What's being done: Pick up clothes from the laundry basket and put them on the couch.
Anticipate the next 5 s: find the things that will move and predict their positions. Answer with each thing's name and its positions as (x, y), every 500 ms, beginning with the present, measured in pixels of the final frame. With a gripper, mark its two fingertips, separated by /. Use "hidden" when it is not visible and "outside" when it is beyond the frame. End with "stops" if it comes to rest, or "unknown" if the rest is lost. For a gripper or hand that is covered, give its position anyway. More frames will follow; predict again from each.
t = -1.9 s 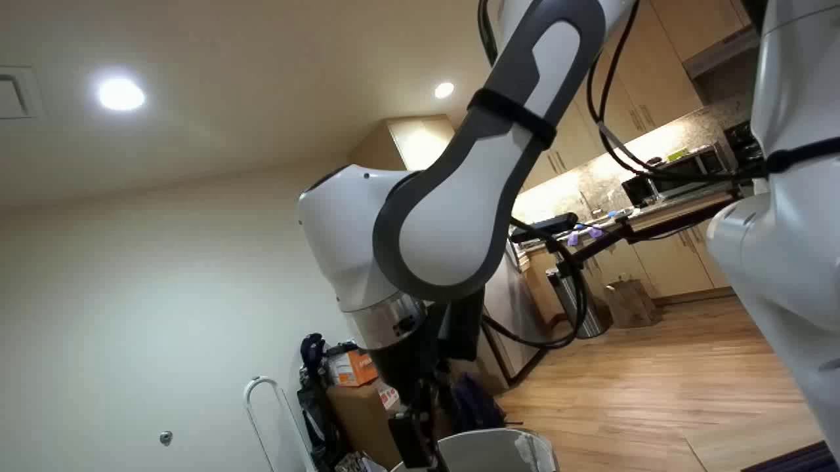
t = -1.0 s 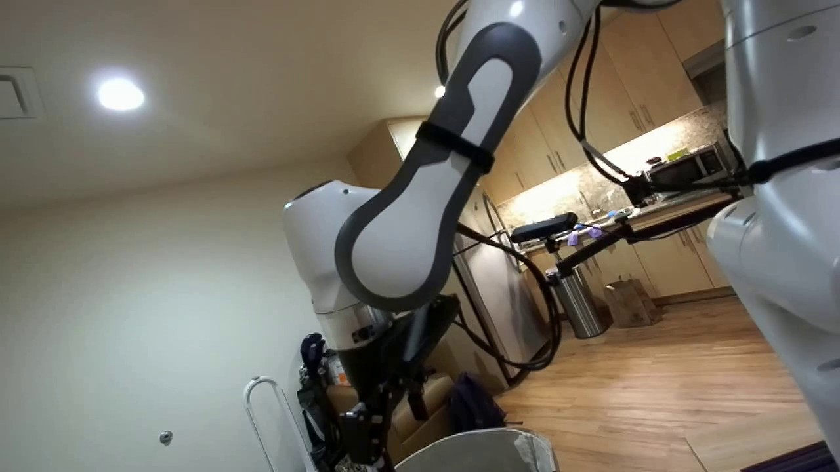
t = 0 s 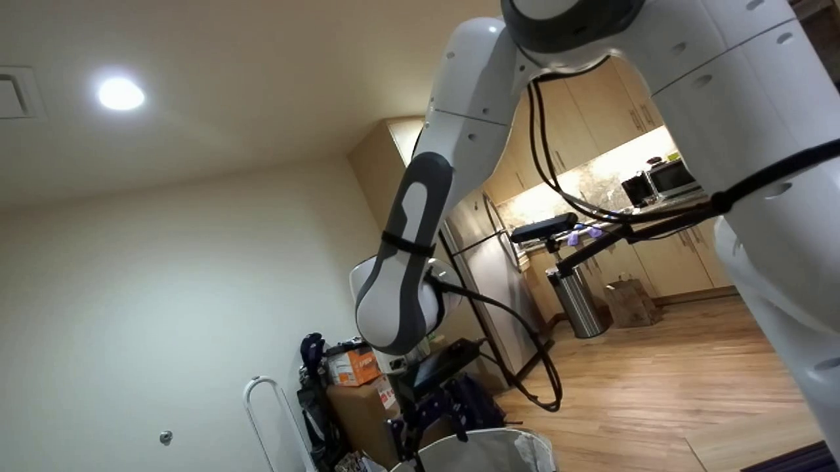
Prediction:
gripper: (463, 441)/outside (442, 444)/outside (434, 454)/outside outside outside outside outside outside outside outside outside

